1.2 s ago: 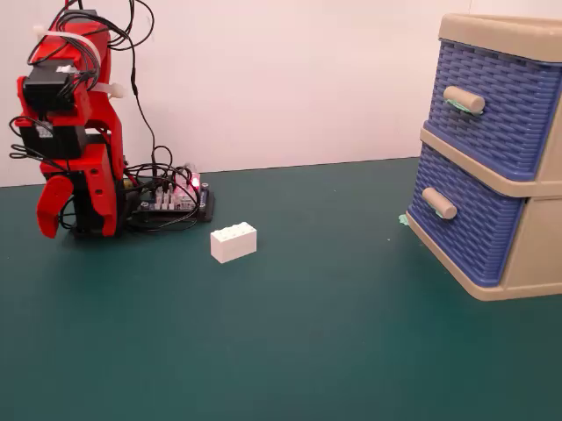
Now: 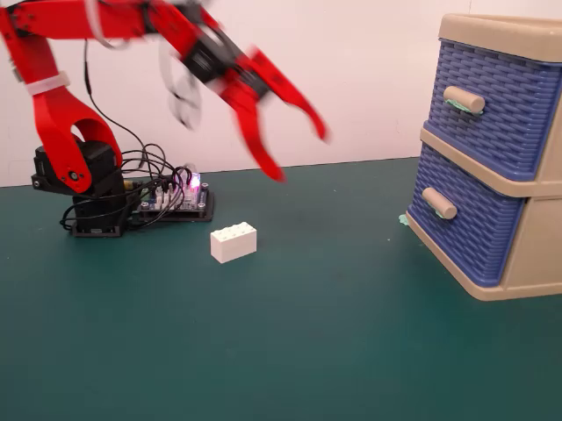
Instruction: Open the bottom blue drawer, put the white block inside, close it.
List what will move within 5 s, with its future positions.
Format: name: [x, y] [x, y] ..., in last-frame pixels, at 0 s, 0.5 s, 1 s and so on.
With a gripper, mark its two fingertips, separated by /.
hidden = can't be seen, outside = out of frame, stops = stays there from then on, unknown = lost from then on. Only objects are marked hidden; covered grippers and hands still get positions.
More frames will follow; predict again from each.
white block: [234, 242] [234, 242] [234, 242] [234, 242] [234, 242] [228, 242] [225, 242] [225, 242] [226, 243] [222, 242] [287, 178]
blue drawer: [499, 210] [499, 210] [500, 210] [501, 210] [478, 211] [451, 212] [444, 213] stops
gripper: [319, 183]/[343, 152] [399, 213]/[403, 178] [426, 207]/[427, 173] [435, 202]/[436, 189] [427, 196]/[428, 188] [350, 189]/[353, 182] [285, 109]/[308, 72] [214, 197]/[245, 202] [220, 238]/[249, 241] [229, 246]/[244, 249] [265, 174]/[278, 172]

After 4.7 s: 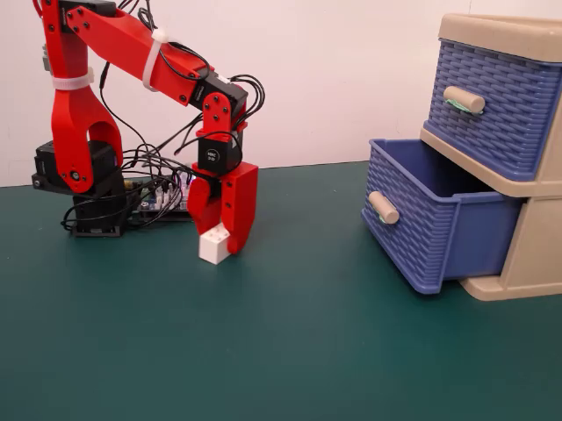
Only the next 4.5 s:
white block: [220, 241] [331, 136] [404, 131] hidden hidden hidden hidden hidden hidden hidden
blue drawer: [444, 213] [444, 213] [444, 213] [444, 213] [444, 213] [461, 212] [490, 210] [501, 210] stops
gripper: [224, 245]/[234, 248] [336, 131]/[348, 123] [422, 133]/[432, 124] [412, 135]/[434, 111] [354, 151]/[381, 130] [372, 200]/[399, 181] [431, 188]/[451, 161] [331, 72]/[361, 42] [85, 167]/[131, 160] [65, 240]/[104, 235]

